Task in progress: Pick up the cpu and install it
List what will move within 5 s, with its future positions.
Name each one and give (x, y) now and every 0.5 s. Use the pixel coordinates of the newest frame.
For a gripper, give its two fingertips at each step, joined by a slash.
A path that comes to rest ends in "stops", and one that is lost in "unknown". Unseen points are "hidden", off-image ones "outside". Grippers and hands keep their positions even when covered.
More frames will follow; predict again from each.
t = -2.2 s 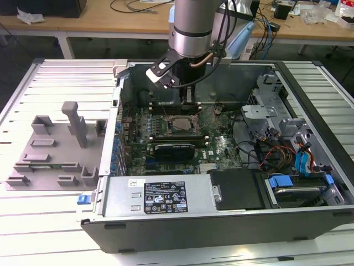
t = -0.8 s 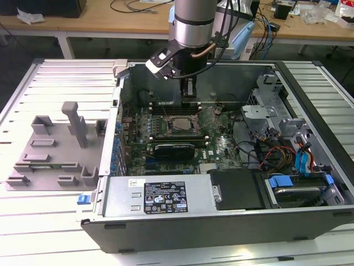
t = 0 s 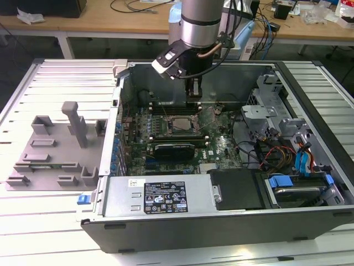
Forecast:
gripper: (190, 109)/(190, 108) (194, 108)/(194, 108) (197, 108)/(197, 108) (200, 108)/(200, 108) (206, 108)/(206, 108) (214, 108)/(214, 108) (223, 108)/(223, 108) (222, 111)/(222, 110) (221, 114)/(221, 113) (220, 117)/(220, 117) (219, 117)/(219, 117)

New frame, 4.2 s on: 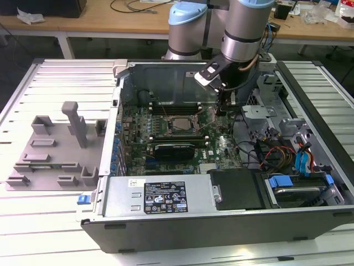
metal CPU socket retention bracket: (205, 118) (204, 118) (204, 118) (204, 117) (204, 117) (202, 116) (200, 116) (195, 115) (187, 120) (182, 124) (182, 124)
gripper: (221, 115)/(221, 115) (220, 117)/(220, 117) (219, 117)/(219, 117) (219, 116)/(219, 116) (216, 115)/(216, 115) (215, 114)/(215, 113) (209, 113)/(209, 112) (204, 112)/(204, 112) (200, 111)/(200, 111) (196, 111)/(196, 111) (193, 111)/(193, 111)

